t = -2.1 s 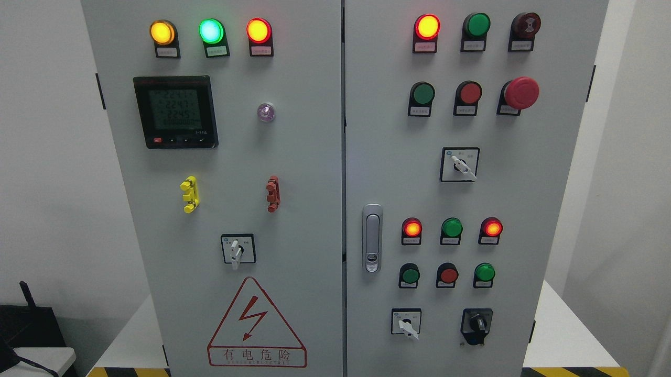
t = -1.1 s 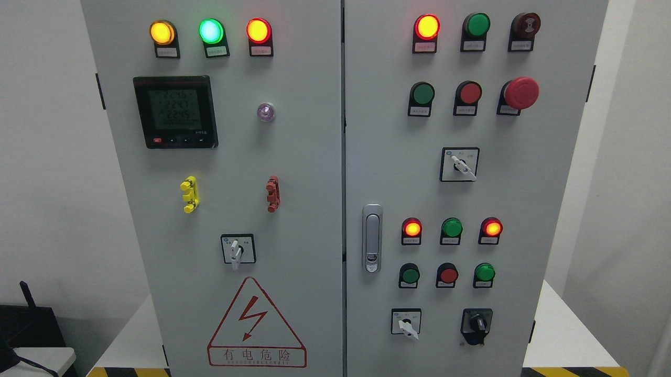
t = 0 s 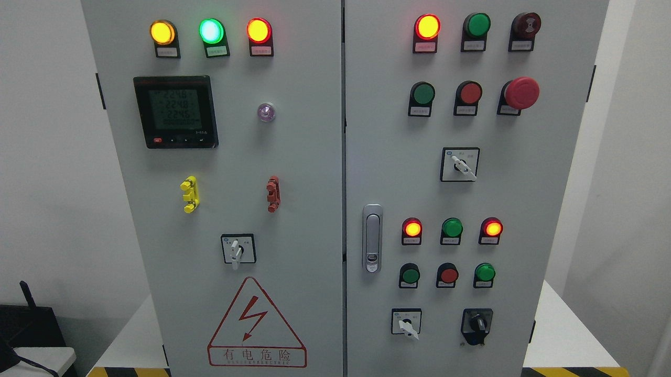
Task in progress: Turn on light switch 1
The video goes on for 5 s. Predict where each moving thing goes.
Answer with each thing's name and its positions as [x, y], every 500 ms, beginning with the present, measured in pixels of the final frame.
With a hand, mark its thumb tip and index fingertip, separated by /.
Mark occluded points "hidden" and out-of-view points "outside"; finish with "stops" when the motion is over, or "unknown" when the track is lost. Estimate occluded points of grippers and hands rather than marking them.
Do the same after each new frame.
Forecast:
left robot hand: outside outside outside outside outside [84, 285]/[85, 302] [117, 284]/[114, 297] [157, 283]/[150, 291] [198, 282]/[186, 285] [213, 276]/[198, 282] [225, 270]/[209, 279]

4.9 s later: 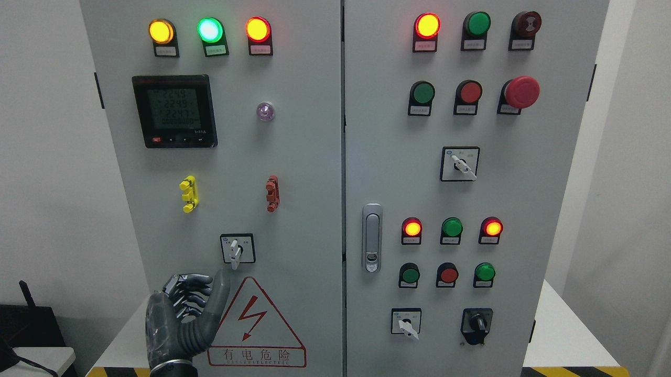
left robot hand: [224, 271]/[209, 280] [229, 263]/[212, 274] [234, 258]/[219, 270] [237, 252]/[224, 265] [240, 249]/[228, 263] stops

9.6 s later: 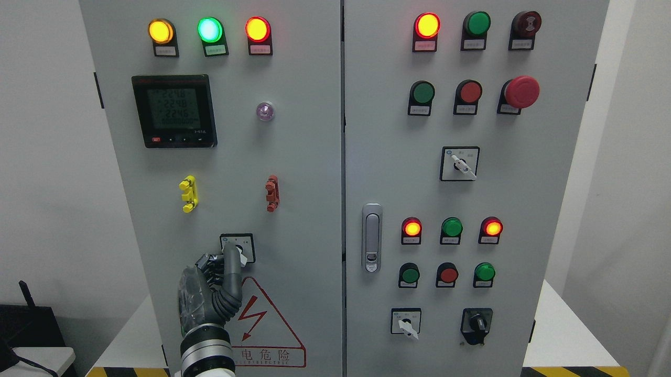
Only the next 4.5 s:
left robot hand: [231, 244]/[228, 260] [232, 243]/[227, 260] [233, 242]/[226, 260] [234, 242]/[225, 261] [233, 249]/[225, 268] [226, 270]/[216, 284] [187, 361]/[166, 361] outside outside outside

